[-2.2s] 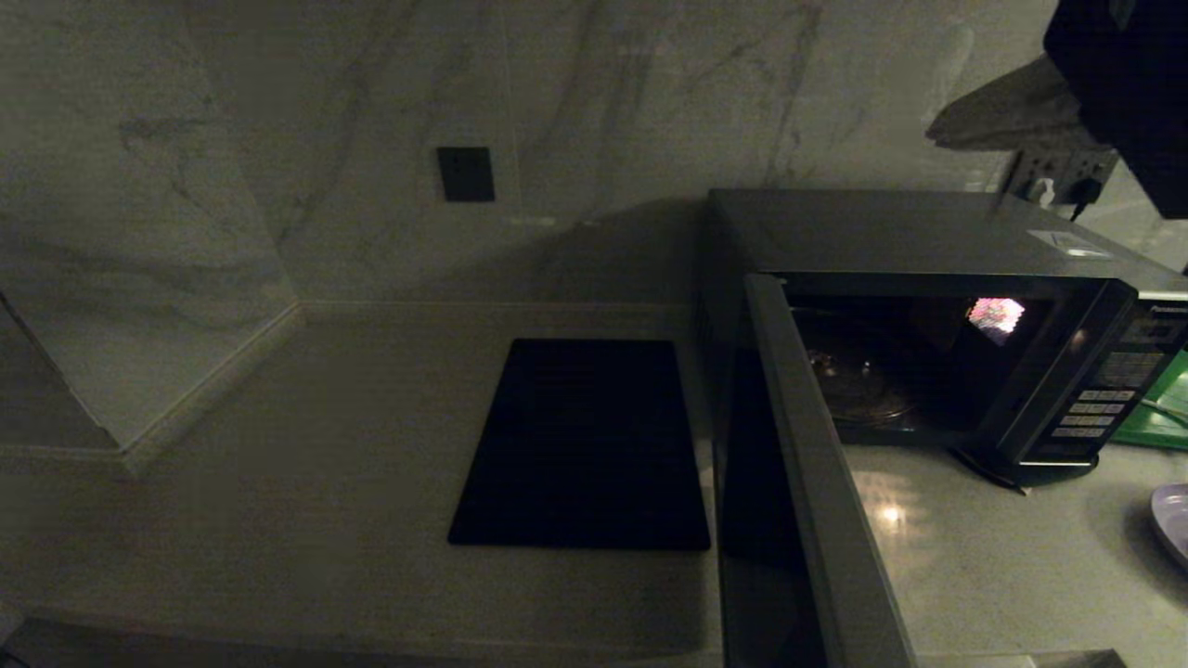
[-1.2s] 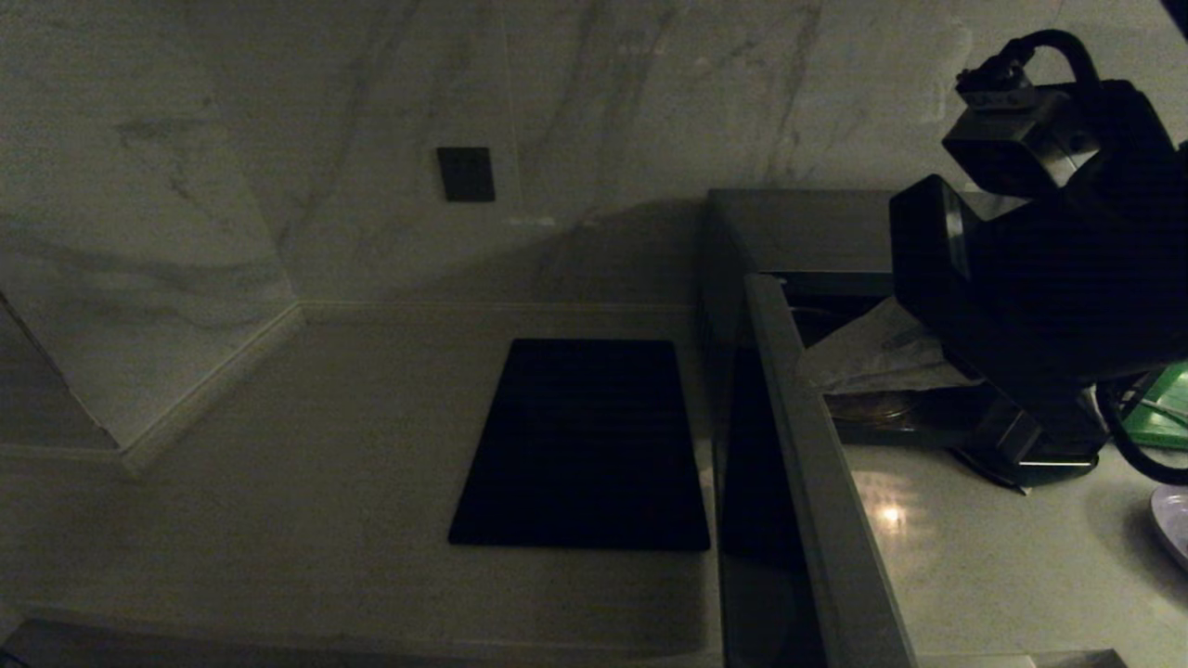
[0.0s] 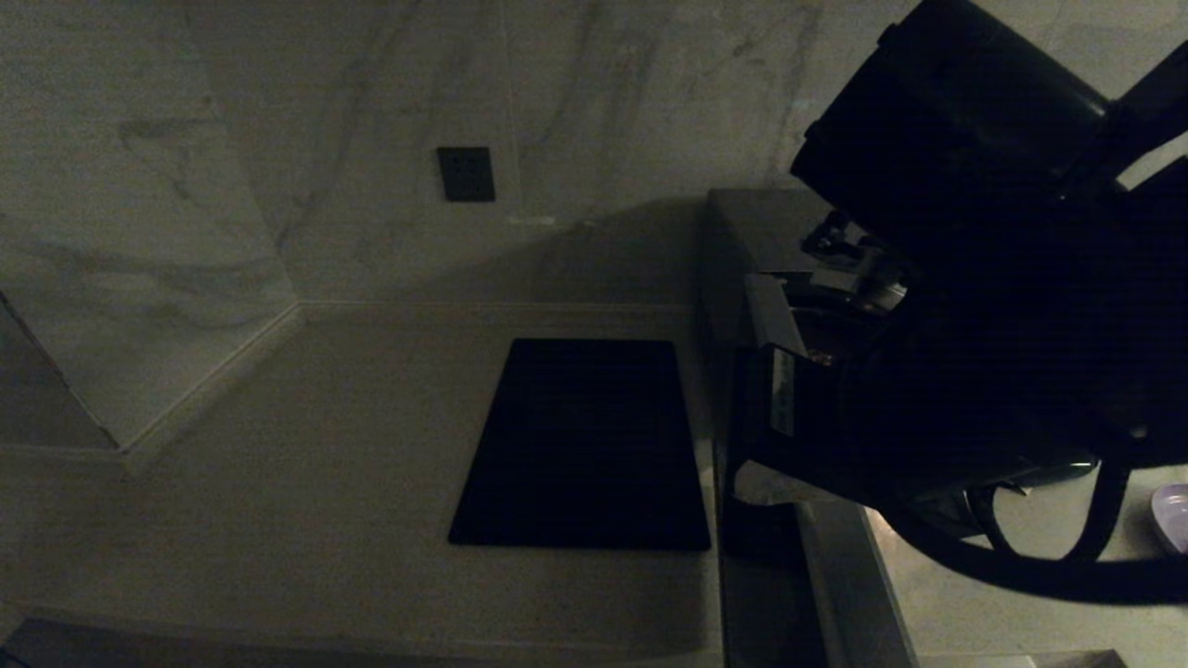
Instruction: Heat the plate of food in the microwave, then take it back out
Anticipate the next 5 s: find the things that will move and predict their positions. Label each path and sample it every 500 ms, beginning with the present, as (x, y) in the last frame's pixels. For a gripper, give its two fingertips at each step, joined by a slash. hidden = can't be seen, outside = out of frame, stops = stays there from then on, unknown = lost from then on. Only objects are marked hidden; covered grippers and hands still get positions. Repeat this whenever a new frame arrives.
black microwave door with silver handle: (800, 510) (830, 514) (860, 517) (891, 515) (926, 490) (950, 457) (930, 395) (938, 387) (944, 391) (936, 385) (930, 380)
robot's right gripper: (723, 499)/(727, 500) (745, 484)/(748, 486) (782, 458)/(785, 460) (831, 438)/(834, 439) (892, 409)/(895, 411) (936, 387)/(939, 389) (994, 359)/(997, 360) (1019, 327)/(1021, 329) (1028, 335)/(1030, 337) (1034, 328)/(1036, 330) (1027, 325)/(1029, 327)

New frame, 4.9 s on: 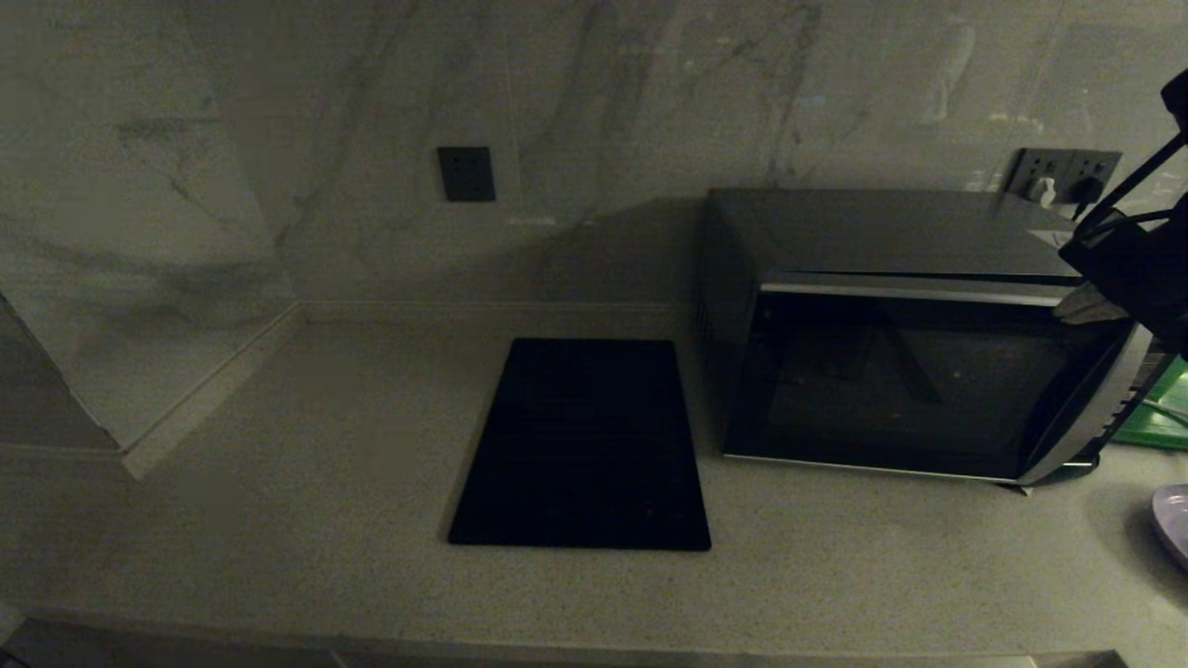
robot's right gripper: (1028, 324)/(1031, 326) (1025, 329)/(1028, 330) (1012, 322)/(1014, 324) (1001, 321)/(1003, 322) (996, 320)/(998, 322) (985, 310)/(987, 312) (994, 310)/(996, 312) (1099, 314)/(1101, 316) outside outside outside

